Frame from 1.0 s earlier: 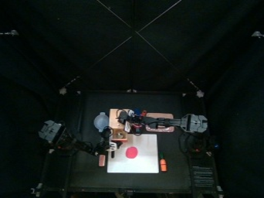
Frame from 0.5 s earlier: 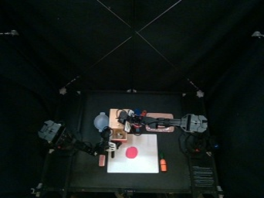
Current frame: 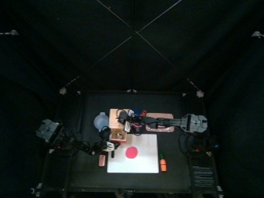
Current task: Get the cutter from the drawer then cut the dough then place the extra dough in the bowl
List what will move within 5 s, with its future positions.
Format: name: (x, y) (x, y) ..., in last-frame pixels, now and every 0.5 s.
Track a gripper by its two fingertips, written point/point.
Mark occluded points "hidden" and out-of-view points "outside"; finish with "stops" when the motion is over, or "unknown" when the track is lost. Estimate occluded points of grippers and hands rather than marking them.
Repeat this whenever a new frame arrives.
left gripper: (118, 143)/(119, 145) (114, 144)/(113, 146) (110, 136)/(109, 142) (106, 135)/(105, 143) (103, 138)/(101, 147) (102, 141)/(100, 150) (102, 141)/(100, 150) (102, 141)/(100, 150) (102, 140)/(100, 149) stops
right gripper: (122, 126)/(123, 123) (122, 126)/(123, 123) (120, 134)/(120, 130) (119, 137)/(119, 133) (118, 137)/(118, 132) (118, 137)/(118, 132) (118, 137)/(118, 132) (118, 137)/(118, 134) (119, 136)/(119, 134) (121, 134)/(121, 132) (123, 132)/(123, 130)

